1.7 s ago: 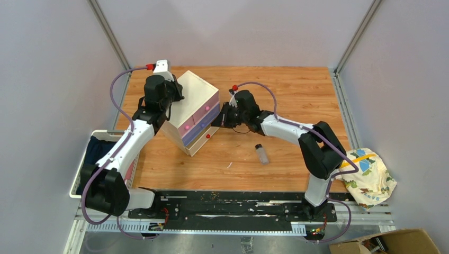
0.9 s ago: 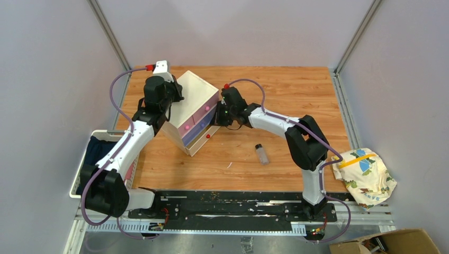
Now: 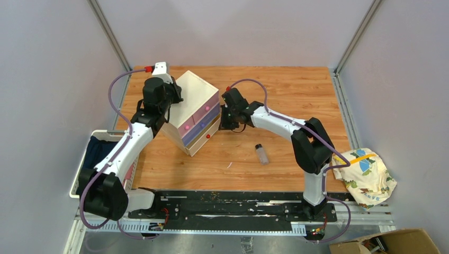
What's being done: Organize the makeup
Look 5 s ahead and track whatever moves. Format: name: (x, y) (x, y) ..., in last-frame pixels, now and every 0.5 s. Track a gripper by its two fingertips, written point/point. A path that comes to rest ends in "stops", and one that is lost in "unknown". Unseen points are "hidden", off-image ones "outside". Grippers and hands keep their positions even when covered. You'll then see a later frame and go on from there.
cream drawer organizer with pink and purple fronts: (187, 112) (185, 112) (182, 111) (181, 111) (180, 111) stops
cream drawer with red knob: (193, 126) (192, 126) (190, 126) (190, 126) (190, 125) (189, 125) (189, 125) (188, 125) (186, 124) (185, 124) (183, 123)
robot's right gripper: (219, 129)/(219, 129) (211, 118)/(211, 118) (209, 120)/(209, 120) (220, 124)/(220, 124) (213, 124)/(213, 124) (205, 127)/(205, 127) (209, 128)/(213, 129) (205, 132)/(208, 134) (202, 128)/(205, 130) (202, 128)/(203, 130) (201, 129)/(201, 129)

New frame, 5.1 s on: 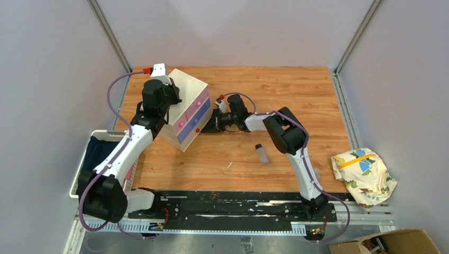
robot's left gripper: (178, 88)/(178, 88) (178, 88)/(178, 88) (178, 88)/(178, 88) (178, 88)/(178, 88) (178, 89)/(178, 89) (170, 89)/(170, 89) (146, 85)/(146, 85) (144, 81)/(144, 81) (147, 79)/(147, 79) stops
robot's right gripper: (202, 131)/(202, 131) (200, 129)/(202, 130) (196, 133)/(198, 134) (193, 134)/(195, 136) (193, 133)/(193, 134) (197, 136)/(198, 138) (199, 131)/(200, 133) (194, 129)/(195, 131) (194, 129)/(195, 130) (193, 129)/(194, 130) (199, 132)/(199, 132)

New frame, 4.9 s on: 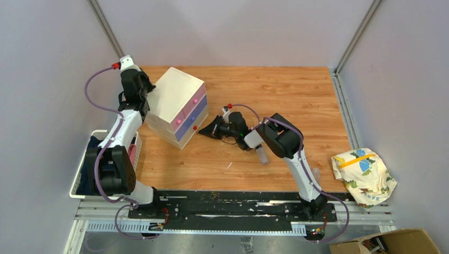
cream drawer with red knob: (179, 121) (179, 121) (179, 121) (179, 121) (184, 124) (197, 130) stops
robot's left gripper: (148, 79)/(148, 79) (149, 78)/(149, 78) (149, 78)/(149, 78) (150, 78)/(150, 78) (151, 79)/(151, 79) (151, 79)/(151, 79) (152, 79)/(152, 79) (163, 80)/(163, 80) (178, 89)/(178, 89) (172, 90)/(172, 90) (172, 92)/(172, 92)
robot's right gripper: (199, 132)/(199, 132) (195, 128)/(196, 130) (194, 127)/(195, 129) (194, 127)/(195, 128) (200, 129)/(201, 131) (212, 136)/(213, 137) (216, 135)/(217, 136) (246, 129)/(249, 129) (256, 146)/(264, 145) (256, 154)/(264, 153) (253, 152)/(259, 151)

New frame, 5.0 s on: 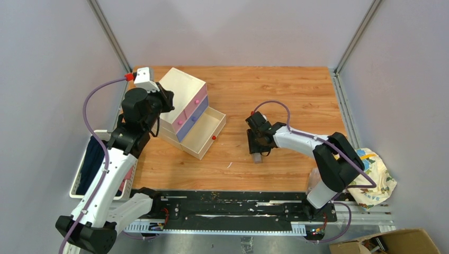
small bottle with black cap: (256, 152) (221, 118) (210, 120) (198, 130) (194, 136) (194, 140) hidden hidden hidden (198, 139) (198, 139)
robot's left gripper: (172, 92)/(172, 92) (172, 92)/(172, 92) (170, 94)/(170, 94) (169, 95)/(170, 94) (174, 96)/(175, 96) (221, 107)/(223, 108) (266, 134)/(268, 135) (298, 155)/(305, 160) (298, 171)/(308, 181) (303, 183)/(313, 194) (301, 179)/(312, 190)
robot's right gripper: (251, 152)/(258, 151) (215, 116)/(221, 116) (202, 121)/(207, 123) (196, 119)/(203, 121) (213, 115)/(221, 116) (288, 101)/(298, 105) (320, 105)/(333, 110) (325, 106)/(339, 111) (322, 107)/(336, 111) (318, 107)/(332, 110) (313, 107)/(327, 109)

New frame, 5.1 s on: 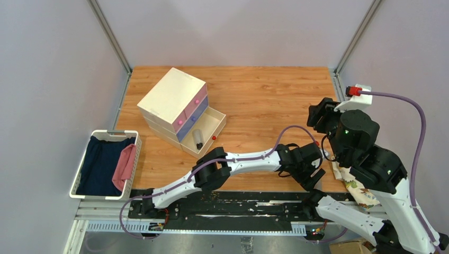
clear frosted bottle: (316, 180) (316, 180) (316, 180) (315, 180) (315, 180) (315, 180) (315, 180) (314, 180) (304, 179) (268, 155) (240, 138)
robot's left gripper: (301, 179)/(312, 190) (299, 177)/(309, 188) (296, 169)/(307, 181) (286, 155)/(286, 155) (258, 143)/(258, 143) (246, 139)/(246, 139) (245, 139)/(245, 139) (243, 140)/(243, 140) (240, 139)/(240, 139) (239, 139)/(239, 139) (245, 128)/(258, 131)
robot's right gripper: (312, 106)/(326, 109) (311, 106)/(324, 108) (308, 107)/(321, 109) (315, 118)/(315, 118) (306, 140)/(306, 140) (305, 165)/(305, 165) (315, 173)/(315, 173) (319, 177)/(319, 177) (316, 186)/(316, 186) (306, 171)/(306, 171) (300, 130)/(300, 130)

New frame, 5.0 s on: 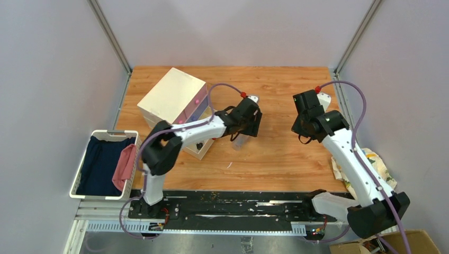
clear frosted bottle: (242, 138) (229, 134) (227, 132) (226, 132) (230, 133) (231, 134) (220, 127) (214, 124) stops
robot's left gripper: (245, 128)/(257, 131) (240, 126)/(253, 129) (225, 119)/(240, 122) (222, 126)/(237, 130) (224, 133)/(236, 137) (227, 133)/(234, 135) (218, 119)/(226, 121) (205, 124)/(212, 125) (200, 128)/(207, 129) (198, 125)/(211, 127) (208, 117)/(209, 117)
robot's right gripper: (299, 130)/(299, 130) (311, 128)/(311, 128) (304, 126)/(304, 126) (305, 125)/(305, 125) (305, 125)/(305, 125) (304, 128)/(304, 128) (301, 131)/(301, 131) (298, 132)/(298, 132) (295, 134)/(295, 134) (292, 136)/(292, 136) (289, 137)/(289, 137)

